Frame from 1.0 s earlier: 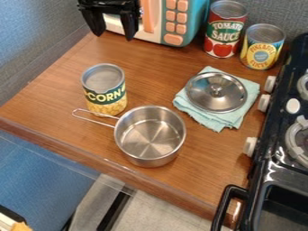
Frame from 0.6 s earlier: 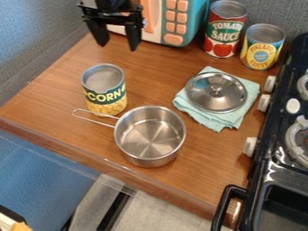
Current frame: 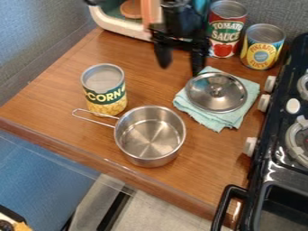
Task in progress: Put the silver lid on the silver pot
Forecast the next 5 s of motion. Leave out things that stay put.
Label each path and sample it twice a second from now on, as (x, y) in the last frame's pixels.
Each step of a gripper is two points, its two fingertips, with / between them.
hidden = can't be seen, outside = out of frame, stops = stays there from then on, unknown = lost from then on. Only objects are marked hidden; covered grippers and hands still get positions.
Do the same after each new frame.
silver lid: (216, 92) (216, 92) (216, 92) (216, 93) (212, 88) (207, 72) (175, 95) (154, 117) (150, 125) (148, 129) (145, 131)
black robot gripper: (164, 68)/(195, 76) (184, 86)/(214, 97) (198, 88)/(226, 100) (210, 89)/(223, 96) (209, 84)/(219, 89) (204, 67)/(215, 72) (172, 90)/(183, 96) (152, 114)/(163, 121) (147, 122)/(158, 130) (145, 127)/(156, 135) (139, 125)/(158, 138)

